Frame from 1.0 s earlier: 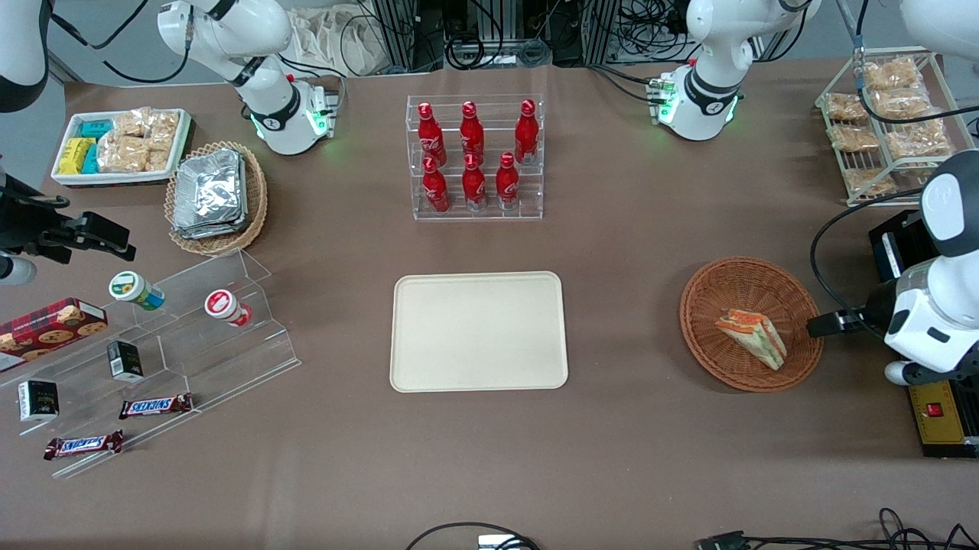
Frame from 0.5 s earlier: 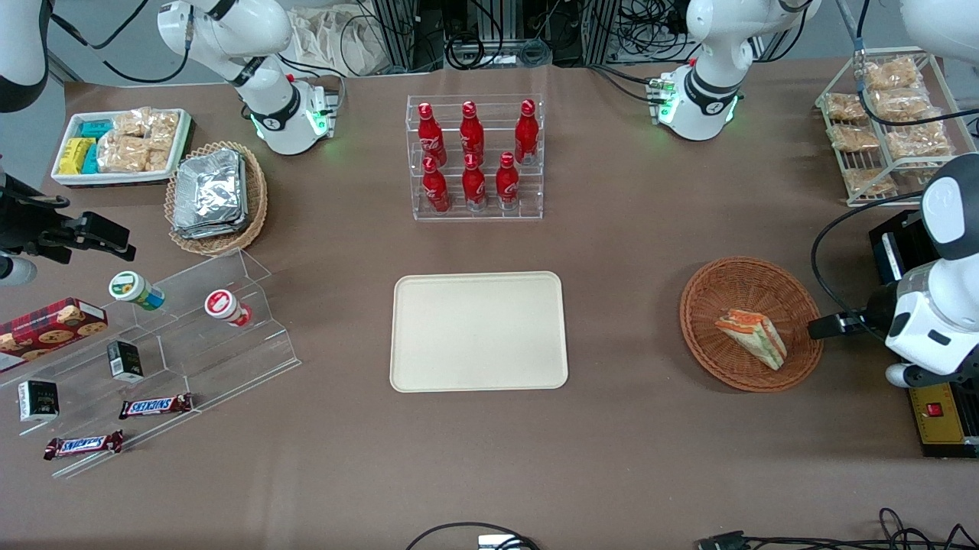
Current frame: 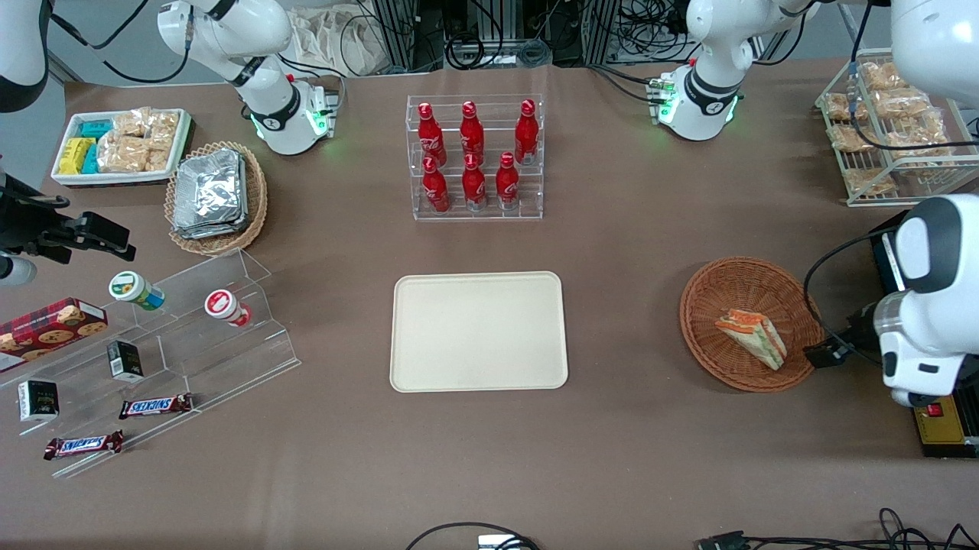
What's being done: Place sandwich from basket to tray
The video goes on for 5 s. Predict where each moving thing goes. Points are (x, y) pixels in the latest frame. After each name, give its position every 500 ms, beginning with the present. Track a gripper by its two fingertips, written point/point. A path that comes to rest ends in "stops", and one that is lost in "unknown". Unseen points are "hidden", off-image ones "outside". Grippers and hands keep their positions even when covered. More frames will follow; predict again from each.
wrapped triangular sandwich: (753, 336) (753, 336) (753, 336) (753, 336) (761, 343) (772, 362) (670, 354) hidden hidden (537, 342) (537, 342)
gripper: (811, 351)/(852, 322) (779, 349)/(812, 315) (753, 354)/(780, 321) (743, 342)/(769, 311) (758, 342)/(769, 329) (779, 360)/(786, 354) (639, 337)/(647, 335) (550, 332)/(557, 332) (534, 332)/(551, 332) (550, 333)/(594, 331) (612, 302)/(662, 297)

